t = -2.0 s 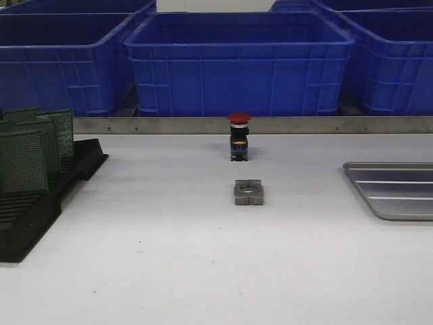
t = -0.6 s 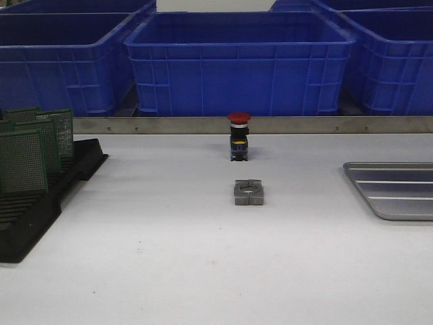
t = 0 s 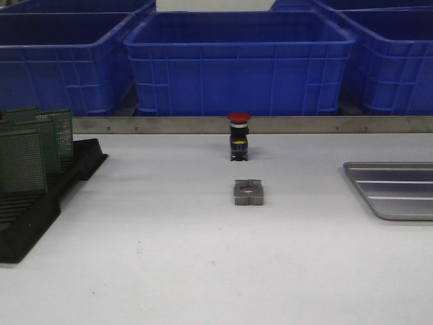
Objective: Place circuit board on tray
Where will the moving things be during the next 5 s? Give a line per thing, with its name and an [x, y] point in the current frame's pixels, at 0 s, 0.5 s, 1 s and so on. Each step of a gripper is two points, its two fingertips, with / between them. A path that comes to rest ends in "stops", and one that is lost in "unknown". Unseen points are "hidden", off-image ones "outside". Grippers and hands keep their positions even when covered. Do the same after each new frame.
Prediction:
green circuit board: hidden hidden hidden hidden hidden hidden [86, 79] [202, 65] [248, 59] stops
robot's left gripper: outside outside outside outside outside outside [88, 62]/[88, 62] [213, 38]/[213, 38] [241, 38]/[241, 38] stops

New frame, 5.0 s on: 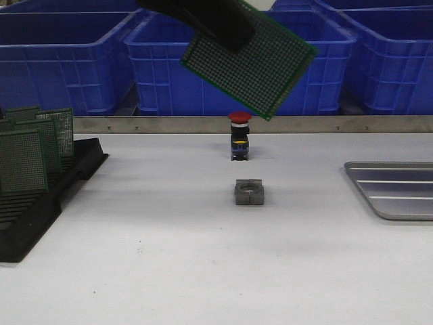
green circuit board: [249, 58] [248, 58] [248, 58] [244, 61] [287, 84] [363, 131] [376, 155] [389, 179] [397, 194] stops
robot's left gripper: [241, 38]/[241, 38] [241, 38]/[241, 38] [241, 38]/[241, 38] [241, 34]/[240, 33] [238, 9]/[235, 9] outside/[227, 1] outside/[227, 2] [207, 12]/[202, 20] [87, 47]/[72, 63] [30, 96]/[17, 111] [38, 138]/[26, 152]
robot's right gripper: outside [342, 2]/outside [280, 65]/[285, 63] [281, 65]/[281, 65] [309, 77]/[309, 77] [406, 145]/[406, 145] [414, 173]/[417, 174] [411, 139]/outside [417, 112]/outside stops

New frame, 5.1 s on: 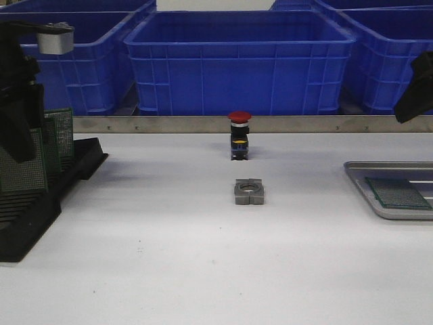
green circuit board: [20, 163] [21, 152] [54, 105] [152, 86] [203, 88] [213, 82] [221, 85] [246, 113] [353, 116] [402, 170] [404, 195]
robot's left gripper: [37, 139]/[27, 151] [29, 146]/[28, 147] [61, 70]/[61, 70] [169, 59]/[169, 59] [213, 55]/[213, 55] [223, 46]/[223, 46] [227, 41]/[226, 43] outside/[236, 4] outside/[235, 3] outside/[234, 4] outside/[232, 6]
robot's right gripper: [416, 110]/outside [416, 110]/outside [401, 118]/outside [302, 114]/[316, 100] [240, 82]/[258, 71] [243, 83]/[250, 78] [244, 81]/[244, 81] [264, 117]/[265, 117] [360, 119]/[360, 120] outside [432, 146]/outside

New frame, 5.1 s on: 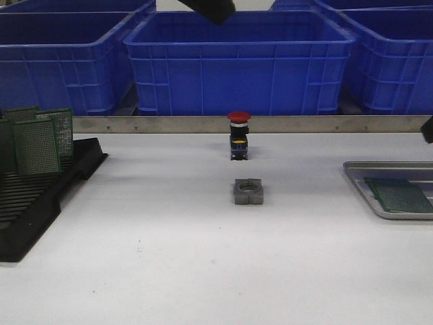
robot's left gripper: outside/[223, 8] outside outside outside outside outside outside outside outside stops

